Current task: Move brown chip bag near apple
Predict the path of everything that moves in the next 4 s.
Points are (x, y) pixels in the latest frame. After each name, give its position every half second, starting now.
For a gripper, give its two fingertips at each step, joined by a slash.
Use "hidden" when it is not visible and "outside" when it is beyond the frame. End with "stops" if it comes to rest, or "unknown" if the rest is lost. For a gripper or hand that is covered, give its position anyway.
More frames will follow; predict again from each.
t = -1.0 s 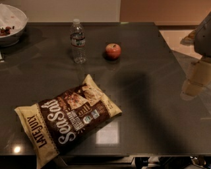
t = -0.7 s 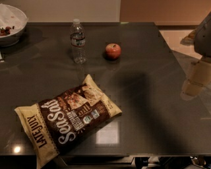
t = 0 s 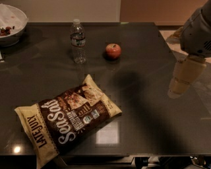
robot gripper: (172, 96)/(167, 41) (152, 101)/(146, 47) (128, 113)/(121, 61) (116, 121)/(111, 71) (110, 127)/(106, 79) (106, 120)/(105, 87) (105, 109)/(105, 96) (117, 94)/(115, 89) (127, 84)/(125, 81)

